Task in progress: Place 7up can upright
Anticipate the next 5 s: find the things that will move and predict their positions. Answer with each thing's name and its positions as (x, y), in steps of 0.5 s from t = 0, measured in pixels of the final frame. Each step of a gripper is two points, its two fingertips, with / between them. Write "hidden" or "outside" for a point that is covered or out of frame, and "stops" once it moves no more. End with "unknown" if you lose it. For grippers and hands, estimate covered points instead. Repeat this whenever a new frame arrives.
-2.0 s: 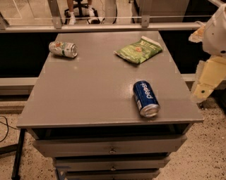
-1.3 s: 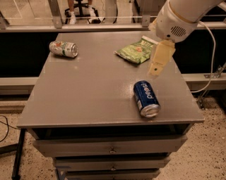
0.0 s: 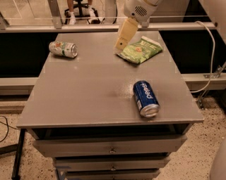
robot gripper with yellow fingers: (117, 52)/(119, 27) (94, 46)/(99, 26) (72, 40)/(79, 26) (50, 40)/(59, 25) (46, 48)/(54, 31) (49, 55)/(55, 36) (54, 58)/(60, 40) (51, 59)/(58, 40) (49, 59)/(56, 40) (50, 59)/(55, 41) (50, 58)/(55, 42)

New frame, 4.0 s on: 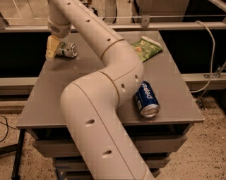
silver and green 7up can: (63, 50) (63, 50) (63, 50) (65, 49) (69, 42) (73, 36) (78, 34) (84, 33) (87, 31) (87, 32) (88, 34)
robot gripper with yellow fingers: (49, 59)/(56, 40) (50, 59)/(55, 41) (50, 58)/(55, 42) (52, 55)/(56, 41) (55, 47)/(60, 33) (58, 38)/(64, 26) (64, 32)/(69, 22) (69, 29)/(74, 19) (72, 27)/(77, 18) (72, 27)/(77, 18) (76, 29)/(80, 20)

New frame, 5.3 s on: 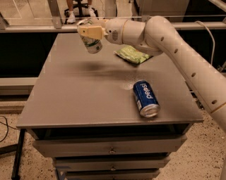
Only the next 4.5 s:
silver and green 7up can: (90, 36) (94, 41) (96, 46) (99, 51) (101, 56) (102, 57) (102, 58) stops
robot gripper with yellow fingers: (79, 31)/(83, 22) (84, 35)/(88, 27) (88, 39)/(92, 32) (91, 45)/(95, 37) (94, 50)/(97, 42) (95, 52)/(98, 44) (95, 53)/(99, 45) (101, 57)/(108, 45) (107, 62)/(118, 46) (111, 64)/(124, 46)

